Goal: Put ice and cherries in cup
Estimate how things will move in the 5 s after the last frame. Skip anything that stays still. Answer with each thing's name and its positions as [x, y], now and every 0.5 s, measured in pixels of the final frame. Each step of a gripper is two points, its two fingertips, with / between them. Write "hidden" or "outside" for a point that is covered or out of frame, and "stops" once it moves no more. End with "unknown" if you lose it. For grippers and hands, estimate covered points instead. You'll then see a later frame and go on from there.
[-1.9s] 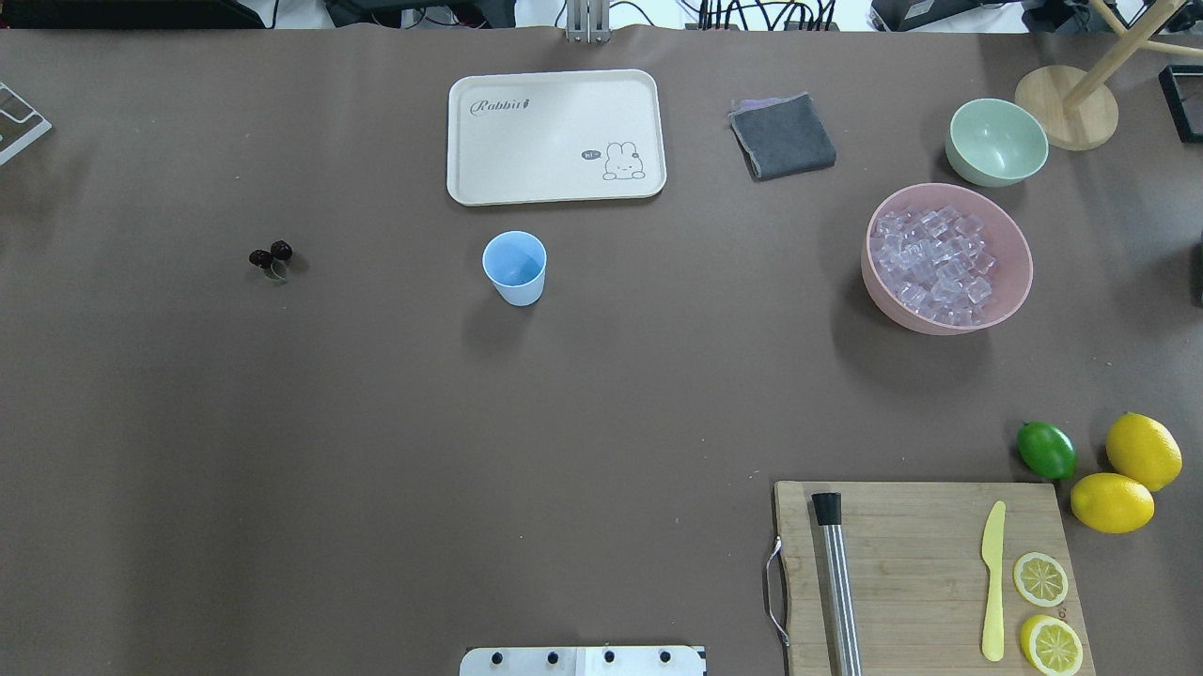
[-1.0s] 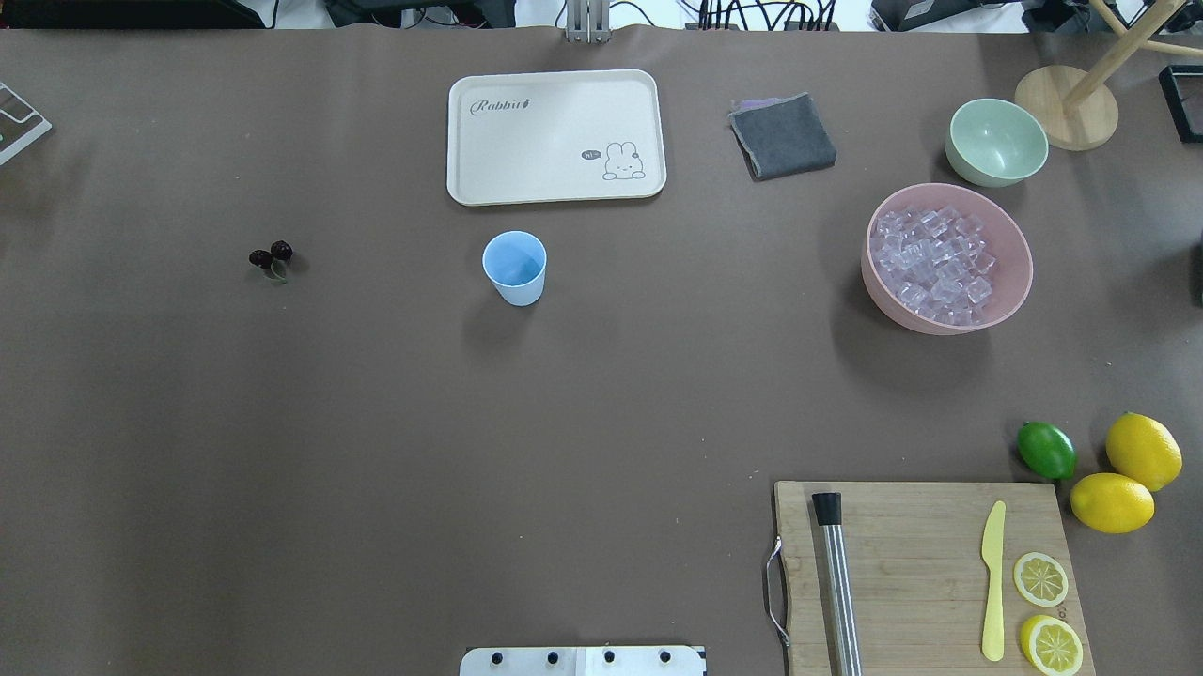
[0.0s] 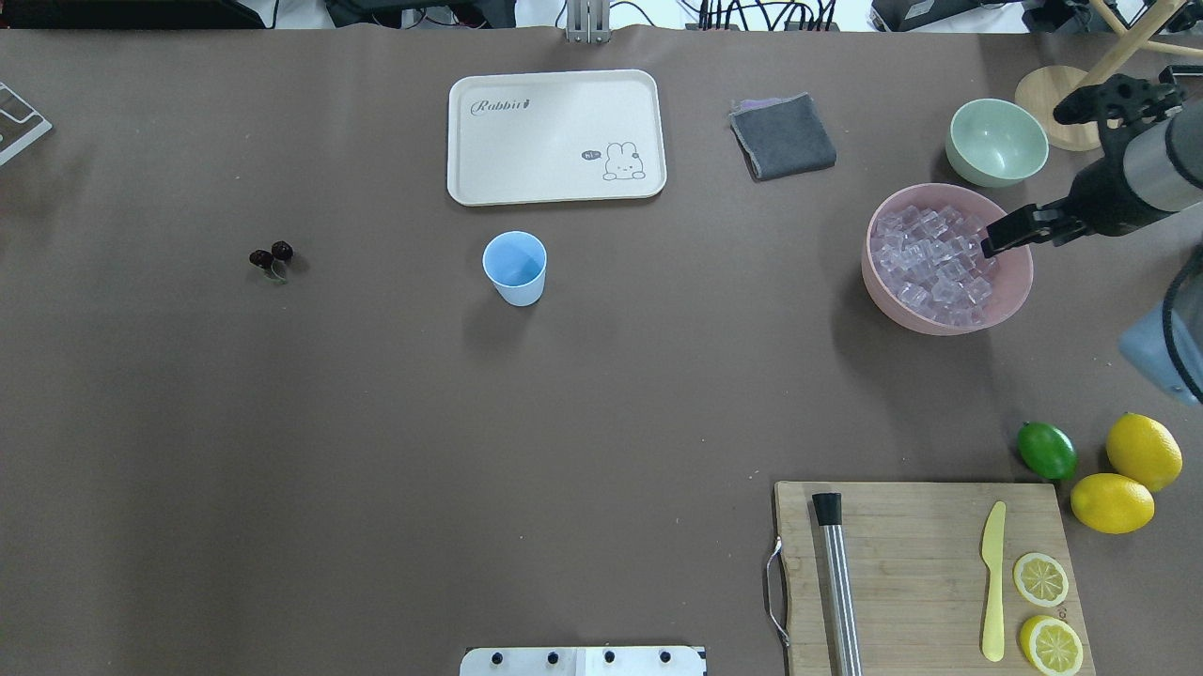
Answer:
clear ice cube: [944, 285] [944, 285] [944, 285] [944, 285] [944, 285] [937, 272] [829, 231] [669, 232] [610, 248] [551, 265] [518, 276]
robot's right gripper: [987, 249]/[1053, 238] [937, 275]/[992, 262] [937, 283]/[971, 274] [938, 287]/[967, 279] [942, 287]/[960, 282] [934, 272]/[953, 268] [825, 228]/[847, 226] [646, 225]/[669, 228] [550, 219]/[570, 225] [509, 235]/[529, 243] [501, 243]/[541, 254]

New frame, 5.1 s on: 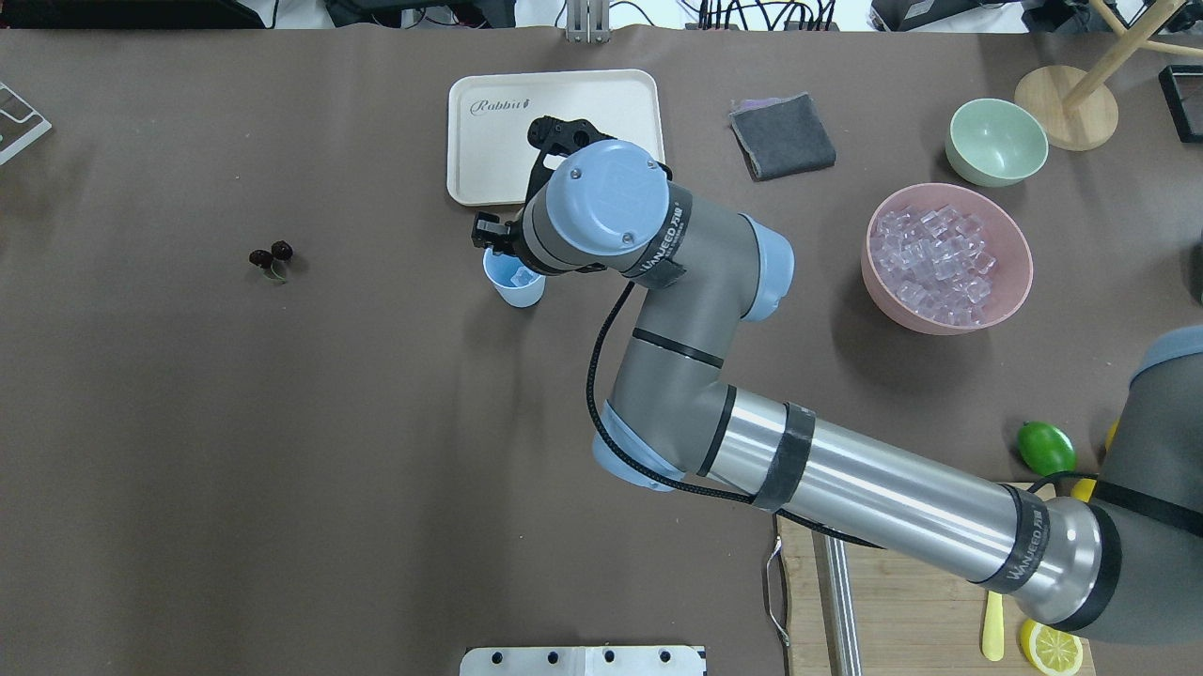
clear ice cube: [942, 269] [942, 269] [942, 269] [942, 269] [942, 269] [942, 269] [936, 267] [887, 208] [767, 205] hidden hidden
robot's right gripper: [508, 244]/[553, 255] [669, 239]/[739, 236] [874, 248]/[941, 227] [923, 266]/[984, 242] [937, 274]/[984, 254] [943, 273]/[970, 261] [943, 270]/[960, 263] [896, 210]/[914, 205] [693, 208]/[714, 208] [542, 235]/[562, 237] [501, 240]/[521, 243]

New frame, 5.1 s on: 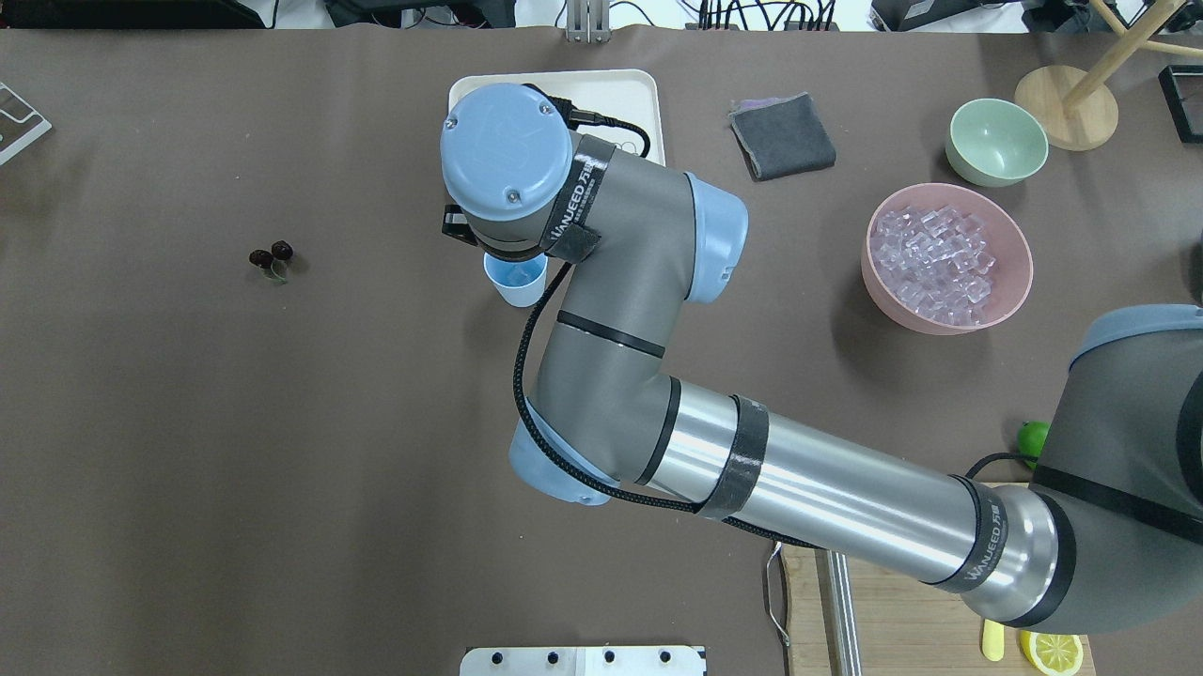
clear ice cube: [947, 295] [947, 295] [947, 295] [947, 295] hidden [947, 295] [943, 290] [925, 270] [907, 250] hidden hidden
robot's right gripper: [498, 239]/[518, 242] [489, 235]/[512, 238] [487, 239]/[546, 245] [636, 246]/[692, 240] [852, 262]/[904, 245] [953, 273]/[1001, 246] [956, 288]/[997, 262] [964, 288]/[986, 274] [948, 266]/[966, 255] [812, 212]/[833, 204] [588, 241]/[610, 240]

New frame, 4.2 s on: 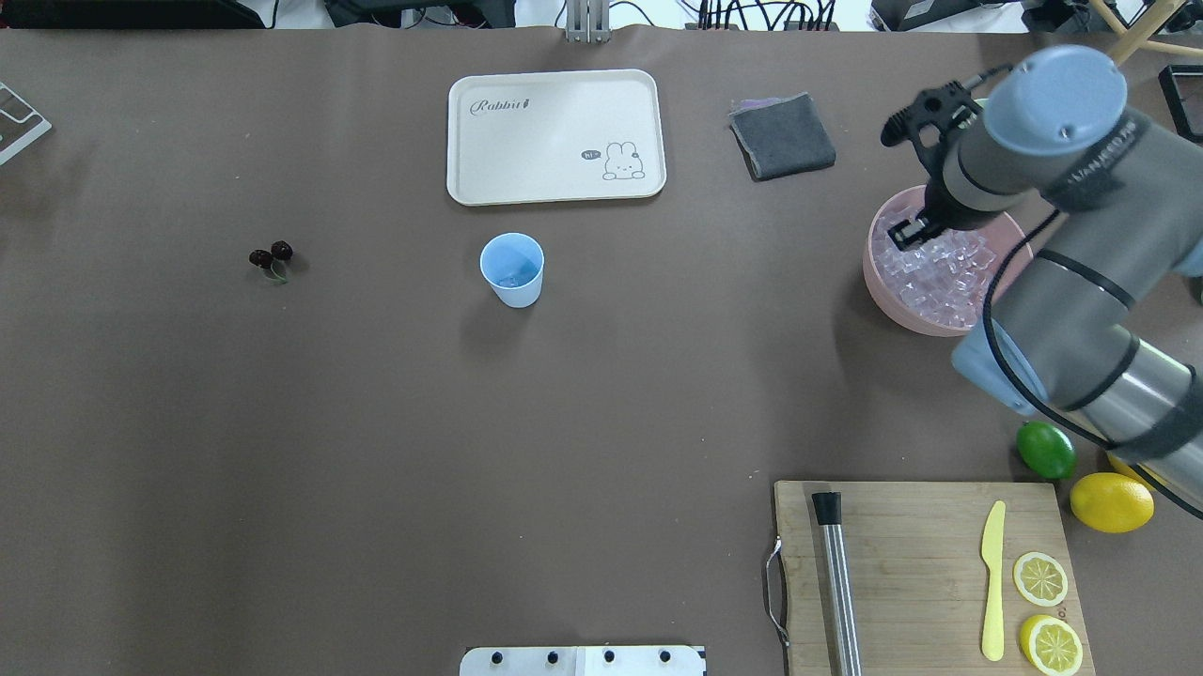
clear ice cube: [899, 240] hidden hidden hidden hidden [508, 282] stops
robot's left gripper: outside outside outside outside outside outside [61, 192]/[127, 187] [233, 147]/[300, 145] [291, 192]/[355, 196] [264, 209]/[325, 221] [243, 215]/[302, 230]
robot's right gripper: [896, 230]/[915, 220] [705, 230]/[727, 226] [523, 238]/[545, 239] [502, 242]/[523, 243] [497, 240]/[564, 241] [677, 197]/[749, 191] [945, 125]/[1015, 109] [1166, 110]/outside outside outside outside

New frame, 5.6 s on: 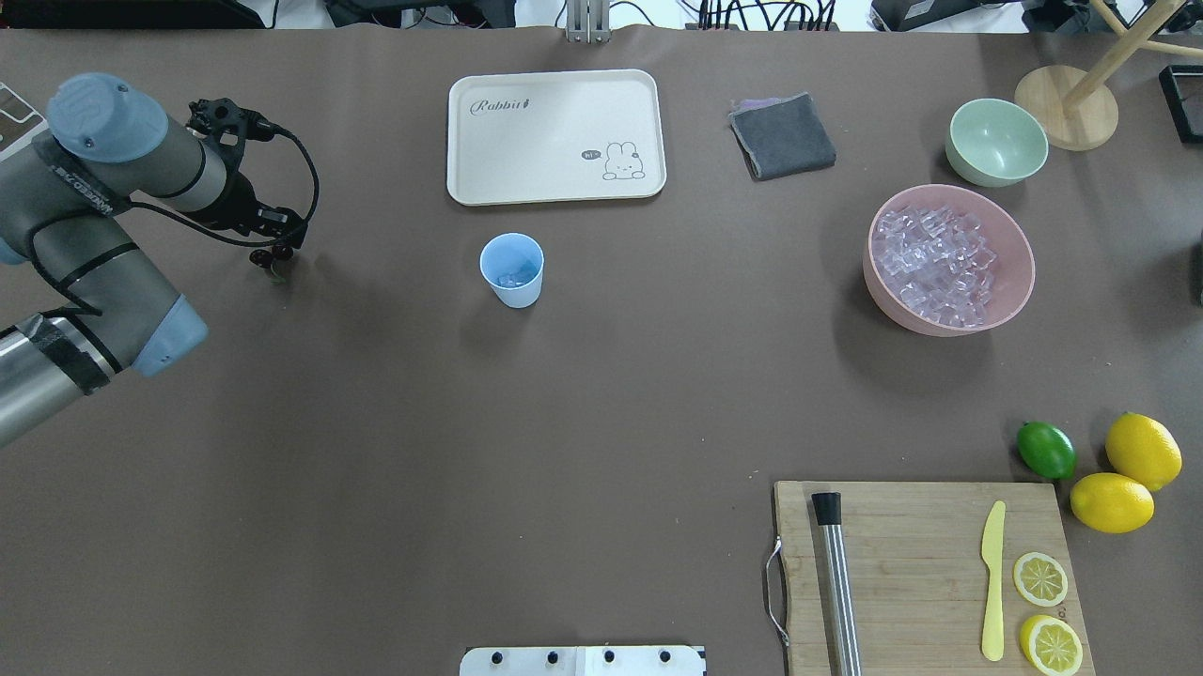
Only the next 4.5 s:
pair of dark cherries: [271, 259] [279, 261] [312, 246] [393, 199] [439, 206] [472, 233] [505, 260] [515, 270] stops
robot's left gripper: [260, 239]/[303, 249] [277, 255]/[300, 260] [296, 226]/[309, 228] [387, 173]/[402, 174] [492, 197]/[508, 196] [513, 220]/[529, 219] [499, 225]/[520, 224] [423, 219]/[479, 213] [116, 196]/[187, 191] outside

